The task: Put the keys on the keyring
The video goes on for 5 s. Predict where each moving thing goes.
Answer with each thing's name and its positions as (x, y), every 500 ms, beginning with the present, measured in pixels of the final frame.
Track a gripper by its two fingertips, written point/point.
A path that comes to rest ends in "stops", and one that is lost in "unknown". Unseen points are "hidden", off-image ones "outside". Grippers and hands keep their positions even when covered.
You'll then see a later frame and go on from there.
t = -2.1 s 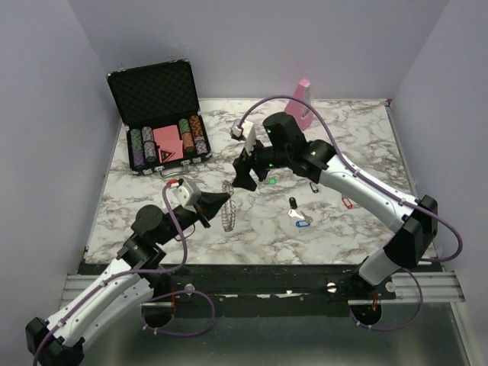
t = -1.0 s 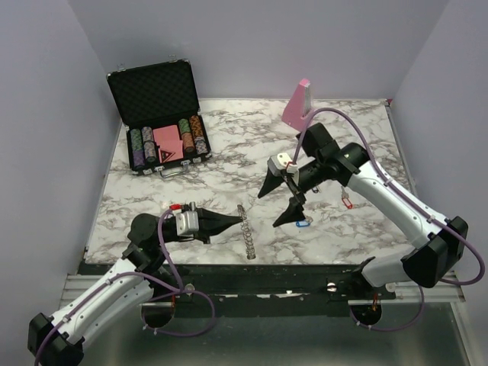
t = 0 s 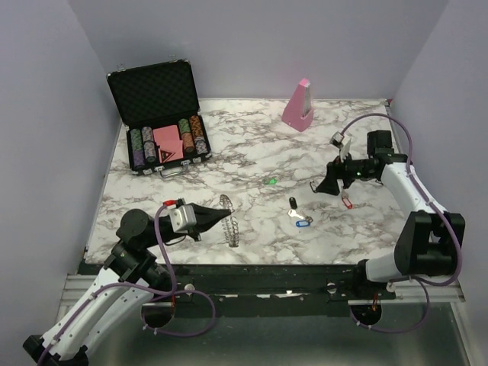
robot's right gripper: (317, 189)/(326, 178) (318, 196)/(326, 185) (316, 181)/(322, 176) (313, 182)/(318, 178) (311, 183)/(314, 180) (312, 182)/(314, 180) (312, 180)/(313, 179) (311, 182)/(313, 180) (311, 182)/(312, 182) (311, 181)/(311, 181) (307, 180)/(307, 180)

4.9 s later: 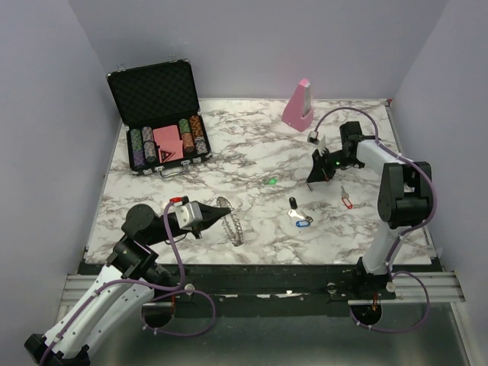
large metal keyring with small loops: (230, 221) (234, 224) (250, 226) (258, 234) (261, 231) (264, 226) (266, 222) (266, 219) (269, 218) (270, 217) (265, 222)
key with black tag: (310, 185) (304, 185) (298, 191) (297, 203) (296, 206) (296, 206) (295, 208) (291, 208) stops
robot's left gripper: (231, 210)/(231, 210) (233, 212)/(233, 212) (249, 218)/(249, 218) (258, 229)/(258, 229) (262, 219)/(262, 219) (266, 210)/(266, 210) (268, 211)/(268, 211) (270, 211)/(270, 211) (272, 208)/(272, 208) (274, 206)/(274, 206) (268, 213)/(268, 213)
robot's right gripper: (308, 181)/(308, 181) (307, 180)/(307, 180) (302, 185)/(302, 185) (302, 200)/(302, 200) (301, 201)/(301, 201) (299, 201)/(299, 201) (297, 203)/(297, 203) (293, 207)/(293, 207) (292, 203)/(292, 203) stops

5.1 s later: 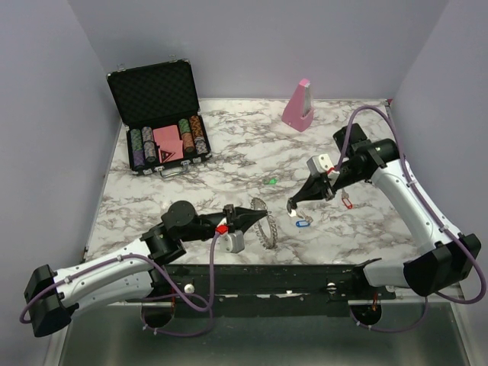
large metal keyring with small loops: (264, 223) (266, 223) (270, 221) (273, 219) (277, 217) (272, 212) (273, 215) (271, 219) (265, 222) (263, 225) (269, 229)
robot's left gripper: (268, 214)/(268, 214) (271, 211)/(271, 211) (274, 204)/(274, 204) (276, 204)/(276, 204) (276, 200)/(276, 200) (277, 199)/(277, 199) (275, 202)/(275, 202) (270, 205)/(270, 205) (266, 209)/(266, 209) (268, 214)/(268, 214) (274, 216)/(274, 216)

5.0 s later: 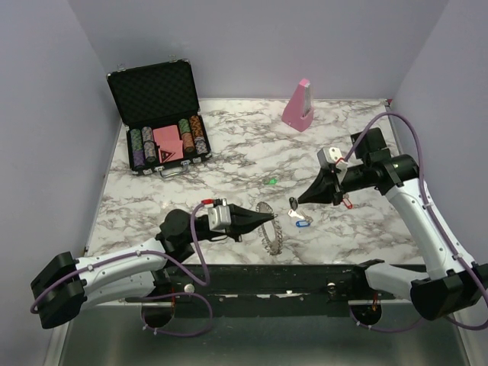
large metal keyring with small loops: (269, 229) (271, 226) (272, 214) (277, 214) (280, 215) (281, 213) (284, 214) (287, 218) (287, 217) (282, 217) (279, 218)
robot's left gripper: (274, 216)/(274, 216) (277, 213)/(277, 213) (278, 197)/(278, 197) (281, 201)/(281, 201) (287, 201)/(287, 201) (288, 201)/(288, 201) (289, 201)/(289, 201) (289, 204)/(289, 204) (290, 204)/(290, 204) (288, 208)/(288, 208) (284, 210)/(284, 210)

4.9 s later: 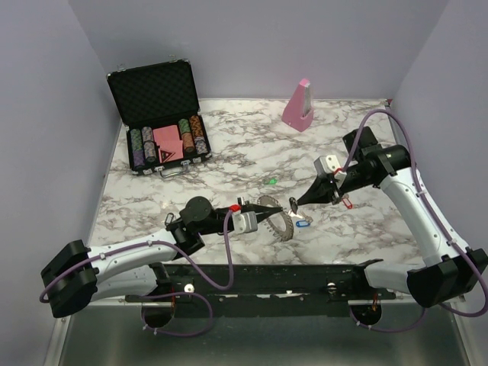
large metal keyring with small loops: (275, 218) (282, 219) (281, 219) (280, 220) (280, 214) (282, 219) (283, 216) (282, 218) (285, 217) (286, 218) (282, 219)

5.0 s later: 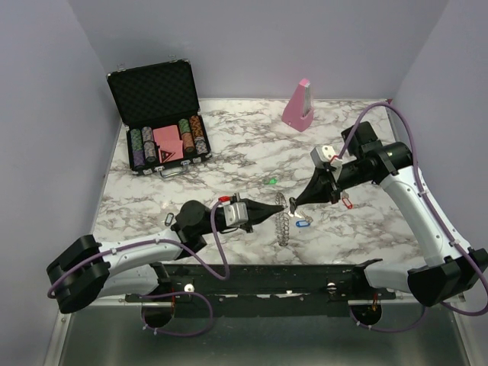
large metal keyring with small loops: (282, 219) (278, 217) (271, 215) (273, 212) (279, 211) (279, 212) (281, 212) stops
key with black tag: (293, 207) (291, 207) (289, 197) stops

